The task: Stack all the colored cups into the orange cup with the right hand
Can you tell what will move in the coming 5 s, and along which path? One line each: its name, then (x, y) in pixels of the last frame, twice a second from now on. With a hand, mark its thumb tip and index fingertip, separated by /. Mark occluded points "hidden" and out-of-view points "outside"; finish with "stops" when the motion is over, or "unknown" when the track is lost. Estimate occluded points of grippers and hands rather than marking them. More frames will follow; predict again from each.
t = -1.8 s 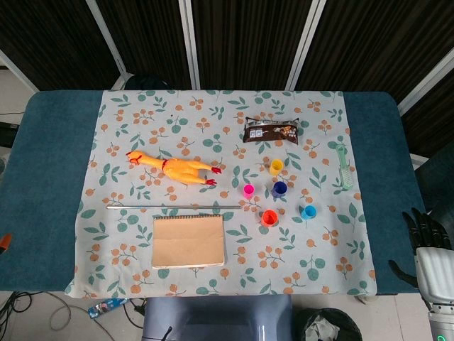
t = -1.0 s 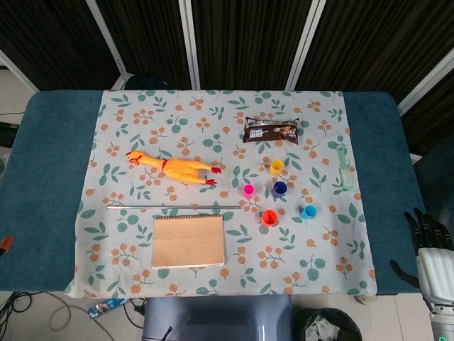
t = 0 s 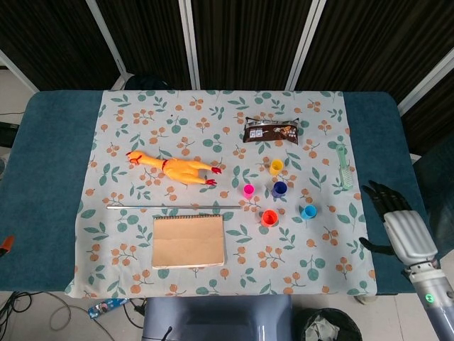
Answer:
dark blue cup: (279, 190) (279, 190) (279, 190) (279, 190) (279, 190) (279, 189) (279, 189) (277, 205) (273, 217) (270, 217) (269, 218)
right robot hand: (360, 239)/(362, 186) (312, 205)/(305, 162) (288, 200)/(282, 168) (282, 199)/(279, 173) (280, 197)/(279, 179) (279, 196)/(278, 180) (279, 196)/(277, 180) (279, 213)/(276, 196) (275, 224)/(272, 208) (272, 224)/(268, 208) (277, 228)/(267, 188)

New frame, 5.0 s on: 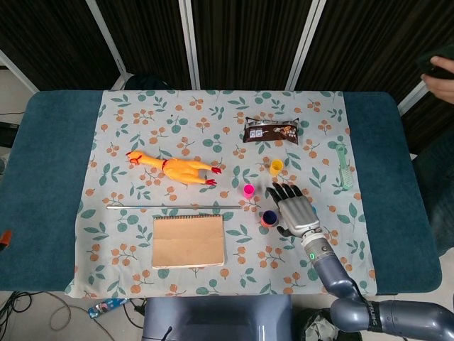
yellow cup: (276, 167) (276, 167) (276, 167) (276, 167) (276, 167) (276, 167) (276, 167) (277, 168) (277, 166) (281, 179) (282, 200)
right robot hand: (277, 228)/(267, 188) (290, 201)/(285, 159) (282, 175)/(278, 137) (276, 174)/(274, 147) (273, 175)/(272, 154) (277, 176)/(276, 158) (275, 175)/(274, 158) (275, 175)/(275, 161) (274, 173)/(274, 159) (279, 187)/(278, 172) (282, 209)/(279, 193)

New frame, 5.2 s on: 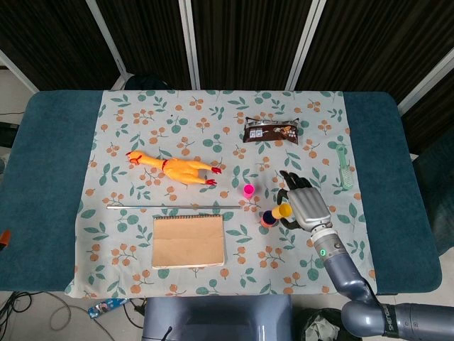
yellow cup: (282, 211) (277, 215) (274, 216) (270, 217) stops
right robot hand: (282, 220)/(279, 203) (277, 224)/(274, 207) (275, 224)/(272, 208) (273, 224)/(267, 198) (292, 215)/(285, 180) (301, 219)/(297, 197) (304, 219)/(301, 200) (306, 219)/(303, 201) (308, 218)/(307, 202) stops

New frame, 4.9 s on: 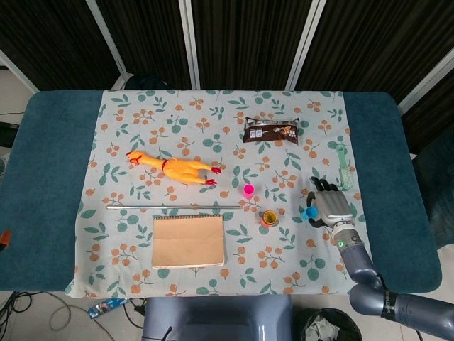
light blue cup: (309, 213) (309, 210) (291, 206) (273, 208) (271, 215) stops
right robot hand: (309, 220)/(309, 206) (308, 217)/(308, 202) (291, 213)/(289, 198) (273, 215)/(271, 200) (272, 221)/(270, 207) (275, 224)/(267, 198) (266, 211)/(258, 178) (255, 203)/(250, 180) (247, 198)/(245, 182) stops

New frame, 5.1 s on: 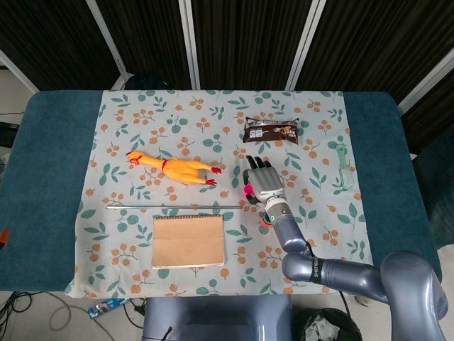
pink cup: (249, 191) (250, 191) (250, 190) (262, 200) (275, 210) (277, 215) (274, 218) stops
right robot hand: (247, 195)/(246, 183) (248, 196)/(247, 184) (249, 195)/(248, 183) (262, 205)/(259, 193) (276, 217)/(272, 204) (278, 222)/(275, 209) (275, 225)/(271, 212) (272, 224)/(266, 201) (300, 219)/(294, 176) (358, 232)/(362, 185) (389, 259)/(399, 214)

